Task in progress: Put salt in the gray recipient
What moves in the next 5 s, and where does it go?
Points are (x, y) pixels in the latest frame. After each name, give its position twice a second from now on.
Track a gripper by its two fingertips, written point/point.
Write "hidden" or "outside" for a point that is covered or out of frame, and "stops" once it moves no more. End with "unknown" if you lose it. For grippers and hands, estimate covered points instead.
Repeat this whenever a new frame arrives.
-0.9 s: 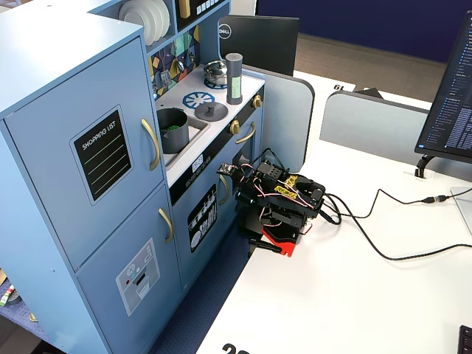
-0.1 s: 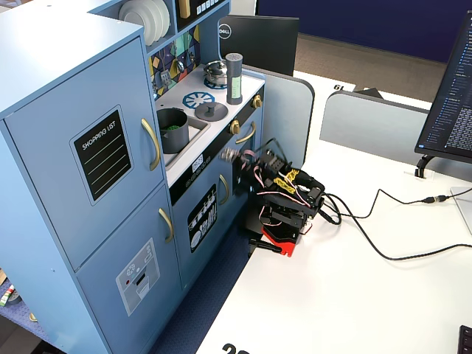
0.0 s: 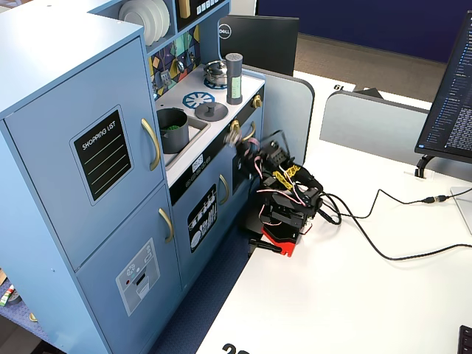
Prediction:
gray salt shaker: (234, 79) (234, 79) (234, 79) (234, 79) (234, 79) (231, 71) (189, 88) (168, 99) (163, 103) (163, 105) (163, 108)
black robot gripper: (239, 173)/(243, 173) (232, 117)/(244, 118) (221, 91)/(242, 89) (218, 82)/(240, 80) (219, 74)/(239, 73) (219, 65)/(237, 66) (181, 74)/(190, 86) (161, 84)/(162, 109) (155, 91)/(157, 112) (155, 94)/(157, 115) (156, 97)/(156, 117)

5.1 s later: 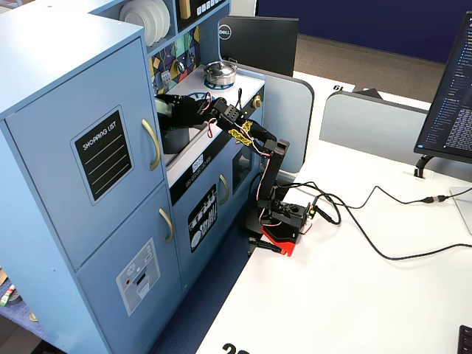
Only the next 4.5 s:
gray salt shaker: (163, 108) (187, 72) (232, 67) (233, 74) (234, 79) stops
black robot gripper: (155, 96)/(156, 117) (182, 62)/(192, 72) (220, 64)/(237, 63) (222, 72)/(239, 70) (222, 75)/(240, 74) (221, 91)/(237, 92) (221, 132)/(231, 135) (223, 169)/(227, 173) (229, 188)/(232, 190) (235, 207)/(238, 206)

